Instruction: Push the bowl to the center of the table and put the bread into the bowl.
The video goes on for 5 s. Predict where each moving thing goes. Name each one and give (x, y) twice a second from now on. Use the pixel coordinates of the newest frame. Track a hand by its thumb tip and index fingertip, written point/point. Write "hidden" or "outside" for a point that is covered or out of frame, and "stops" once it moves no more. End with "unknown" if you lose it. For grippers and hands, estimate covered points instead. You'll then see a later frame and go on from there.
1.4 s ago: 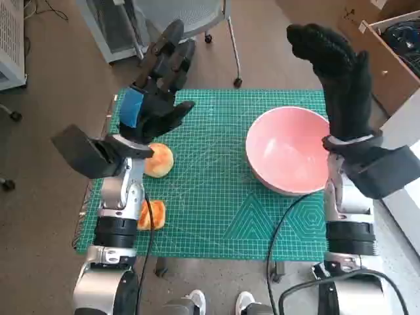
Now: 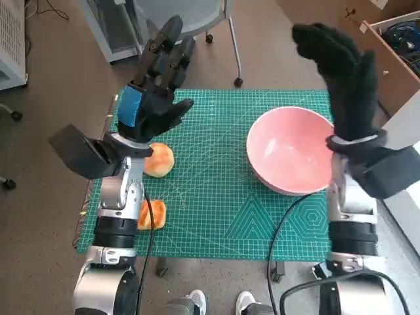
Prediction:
pink bowl: (295, 151) (295, 151) (295, 151) (290, 152) (277, 153) (264, 155) (248, 157) (231, 158) stops
left: (192, 102)/(177, 17) (190, 100)/(175, 17) (188, 99)/(173, 16) (185, 99)/(169, 15) (178, 101)/(160, 15) (172, 102)/(151, 14) (168, 102)/(145, 14) (166, 105)/(141, 17) (153, 109)/(124, 22) (144, 118)/(115, 31) (136, 145)/(121, 66)
right: (370, 52)/(312, 25) (388, 65)/(344, 43) (406, 78)/(376, 60) (406, 88)/(384, 75) (378, 95)/(353, 87) (350, 102)/(323, 98) (324, 103)/(296, 102) (306, 94)/(277, 95) (346, 66)/(309, 57) (372, 60)/(320, 37) (374, 61)/(318, 33)

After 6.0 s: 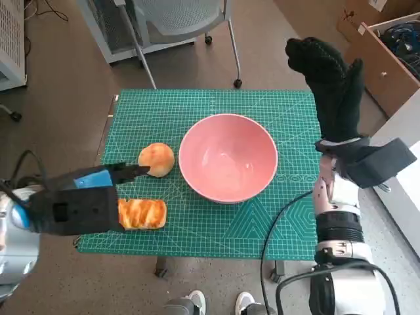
long ridged bread: (136, 215) (136, 215) (136, 218) (137, 228) stops
left: (118, 222)/(149, 169) (131, 232)/(154, 179) (131, 235)/(155, 199) (127, 218)/(150, 208) (137, 179)/(157, 166) (142, 156)/(163, 136) (133, 200)/(164, 154) (123, 243)/(165, 173) (125, 245)/(170, 180) (141, 249)/(171, 177) (156, 249)/(169, 194)
right: (358, 60)/(306, 39) (358, 58)/(306, 39) (362, 56)/(308, 36) (363, 56)/(308, 36) (363, 56)/(309, 36) (364, 57)/(310, 36) (368, 61)/(314, 38) (371, 64)/(318, 41) (365, 64)/(312, 43) (362, 63)/(309, 43) (365, 65)/(312, 45)

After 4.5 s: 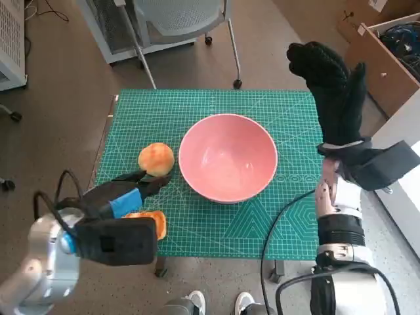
long ridged bread: (137, 228) (137, 228) (135, 230) (131, 225) (133, 220) (144, 179) (180, 143) (216, 136) (225, 158) (226, 180) (230, 163)
left: (141, 249)/(171, 177) (156, 249)/(169, 194) (151, 249)/(163, 217) (144, 245)/(161, 211) (146, 240)/(163, 207) (156, 200)/(174, 165) (193, 164)/(215, 130) (227, 155)/(250, 125) (232, 154)/(264, 106) (222, 150)/(260, 91) (165, 149)/(185, 67)
right: (362, 63)/(309, 43) (365, 65)/(312, 45) (367, 60)/(314, 40) (366, 58)/(311, 39) (366, 58)/(311, 39) (363, 60)/(309, 40) (363, 58)/(309, 38) (369, 61)/(314, 39) (382, 64)/(326, 41) (377, 68)/(322, 43) (374, 72)/(322, 49)

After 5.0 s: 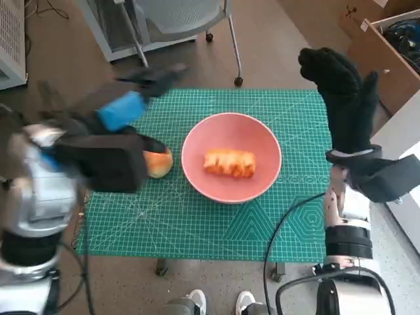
long ridged bread: (230, 163) (235, 162) (232, 171) (230, 172) stops
round bread bun: (156, 160) (156, 160) (156, 160) (156, 160) (156, 160) (157, 161) (159, 163) (161, 159) (160, 151) (158, 142) (185, 136)
left: (165, 149)/(185, 67) (136, 162)/(145, 87) (142, 173)/(161, 106) (157, 181)/(169, 122) (157, 178)/(164, 127) (154, 177)/(163, 133) (151, 175)/(163, 139) (151, 169)/(164, 136) (150, 162)/(164, 128) (148, 155)/(162, 119) (175, 150)/(191, 115)

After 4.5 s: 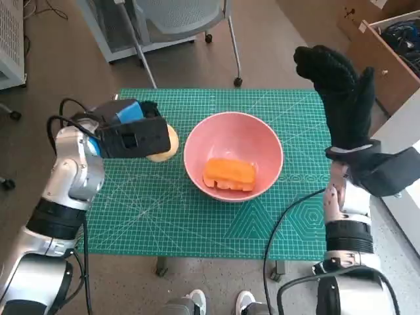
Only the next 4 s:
round bread bun: (158, 142) (185, 136) (212, 130) (230, 129) (239, 136) (243, 143) stops
left: (148, 155)/(162, 119) (175, 150)/(191, 115) (202, 146)/(220, 110) (219, 143)/(238, 109) (227, 138)/(243, 97) (229, 117)/(232, 58) (183, 76)/(162, 10) (165, 75)/(138, 0) (172, 87)/(142, 0)
right: (370, 68)/(316, 47) (369, 68)/(315, 46) (367, 68)/(313, 46) (370, 71)/(317, 48) (377, 72)/(322, 48) (377, 68)/(322, 45) (372, 51)/(316, 28) (368, 38)/(310, 14) (365, 35)/(307, 13)

